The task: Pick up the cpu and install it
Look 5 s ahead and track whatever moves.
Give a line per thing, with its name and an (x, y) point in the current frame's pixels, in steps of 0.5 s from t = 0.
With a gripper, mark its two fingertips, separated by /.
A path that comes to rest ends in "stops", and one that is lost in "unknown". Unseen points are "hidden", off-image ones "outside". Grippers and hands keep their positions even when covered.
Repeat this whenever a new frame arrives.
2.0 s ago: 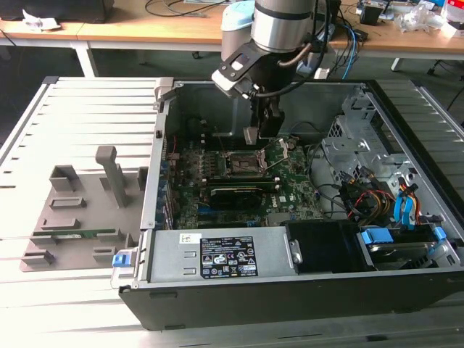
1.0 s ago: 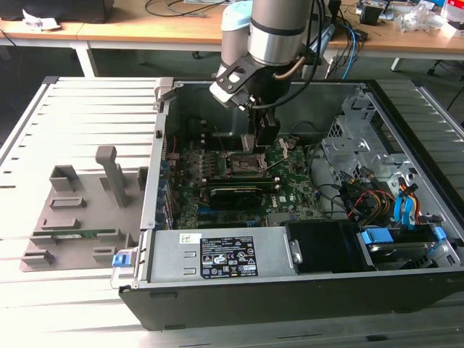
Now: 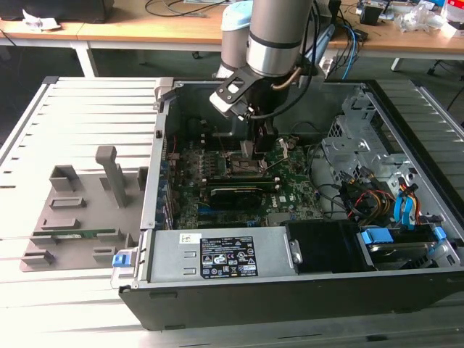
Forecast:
square silver CPU chip: (250, 149) (248, 151) (246, 153) (246, 155) (245, 157) (244, 159) stops
gripper: (256, 162)/(251, 145) (254, 163)/(250, 147) (250, 163)/(247, 147) (248, 166)/(245, 151) (247, 170)/(244, 154) (246, 172)/(243, 157) (245, 173)/(242, 158) (245, 174)/(242, 158) (245, 174)/(242, 159) (245, 175)/(242, 157) (245, 171)/(242, 153)

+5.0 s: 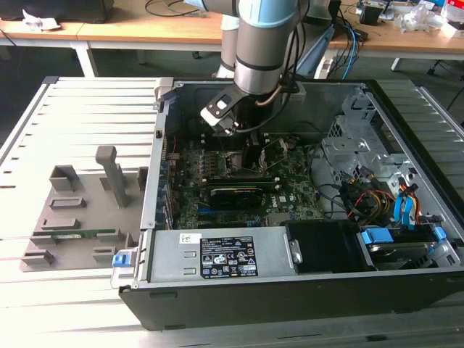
gripper: (245, 171)/(242, 153) (246, 164)/(243, 149) (245, 157)/(244, 155) (246, 144)/(246, 144) (247, 136)/(247, 135) (247, 136)/(247, 135) (252, 136)/(252, 135) (272, 137)/(272, 137) (290, 142)/(290, 142) (295, 147)/(295, 147) (292, 151)/(292, 151)

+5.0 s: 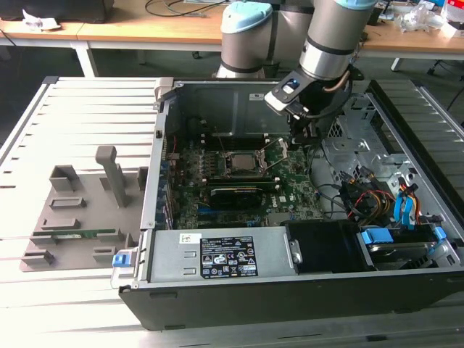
metal CPU socket retention bracket: (274, 154) (267, 152) (257, 155) (245, 162) stops
gripper: (292, 151)/(292, 151) (278, 152)/(278, 151) (268, 152)/(268, 152) (264, 153)/(264, 153) (250, 158)/(250, 158) (240, 161)/(240, 161) (234, 164)/(234, 163) (231, 165)/(231, 165) (234, 165)/(234, 165) (235, 161)/(235, 161) (241, 158)/(241, 158)

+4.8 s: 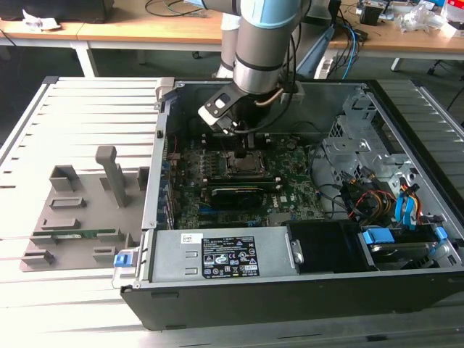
gripper: (238, 160)/(238, 160) (245, 156)/(245, 156) (247, 154)/(247, 154) (251, 156)/(251, 156) stops

